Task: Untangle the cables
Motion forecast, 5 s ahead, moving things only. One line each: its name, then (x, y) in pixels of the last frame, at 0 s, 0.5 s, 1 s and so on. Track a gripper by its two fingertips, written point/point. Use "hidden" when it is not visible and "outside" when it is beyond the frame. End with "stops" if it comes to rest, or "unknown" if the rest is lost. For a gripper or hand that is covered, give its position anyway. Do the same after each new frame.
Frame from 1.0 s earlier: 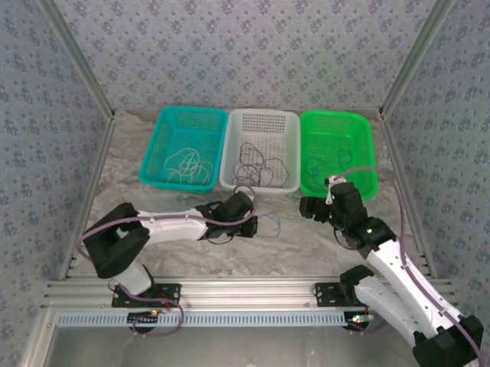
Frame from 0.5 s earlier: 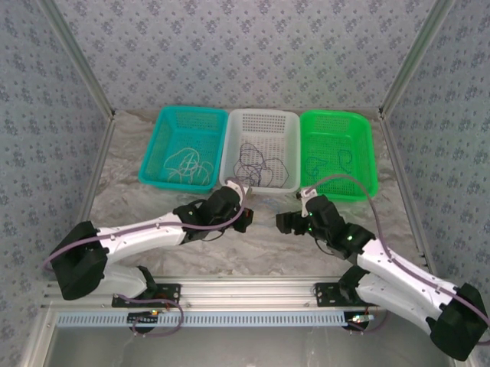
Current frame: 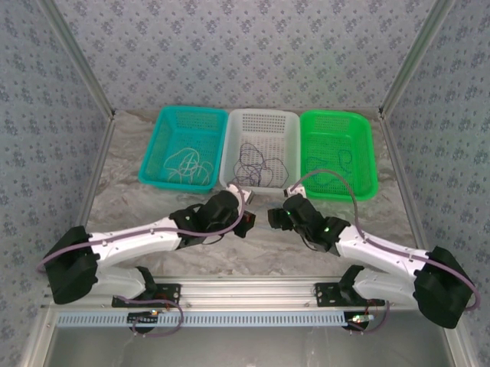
light blue cable: (266, 216) (262, 214) (256, 205) (255, 204) (256, 205) (260, 207) (260, 203) (265, 196) (265, 192) (264, 196) (263, 200)
robot's left gripper: (254, 217)/(254, 217) (244, 212)/(244, 212) (239, 207)/(239, 207) (238, 206)/(238, 206) (240, 206)/(240, 206) (245, 207)/(245, 207) (246, 203)/(246, 203) (251, 197)/(251, 197) (252, 194)/(252, 194) (245, 197)/(245, 197) (248, 199)/(248, 199)
robot's right gripper: (273, 211)/(294, 208) (285, 208)/(302, 208) (292, 218)/(304, 218) (281, 211)/(302, 211) (270, 211)/(288, 208) (274, 205)/(281, 204) (277, 209)/(279, 210) (264, 223)/(266, 225) (261, 214)/(271, 225) (294, 202)/(308, 211) (274, 184)/(285, 195)

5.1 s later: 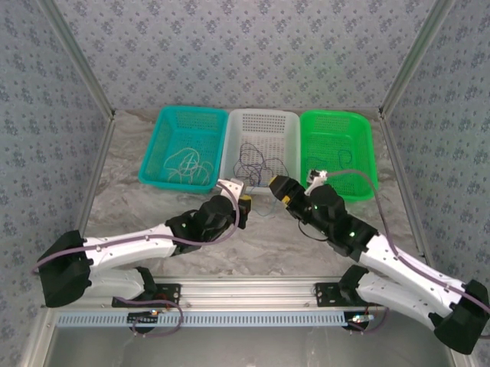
light blue cable: (263, 200) (270, 204) (277, 208) (293, 205) (310, 194) (321, 174) (317, 171) (317, 169) (316, 168) (317, 166) (316, 163)
robot's left gripper: (249, 198)/(249, 198) (256, 199)/(257, 199) (261, 206)/(261, 206) (266, 209)/(269, 212) (243, 193)/(268, 209) (212, 194)/(239, 203) (184, 196)/(212, 199) (165, 198)/(194, 196) (149, 192)/(179, 188) (141, 187)/(171, 184) (133, 184)/(161, 181)
robot's right gripper: (271, 181)/(280, 193) (264, 177)/(271, 191) (279, 177)/(282, 180) (280, 175)/(281, 175) (327, 142)/(328, 142) (328, 151)/(328, 151) (316, 154)/(344, 156) (331, 166)/(359, 170) (335, 181)/(363, 186) (332, 167)/(357, 169) (330, 163)/(357, 164)

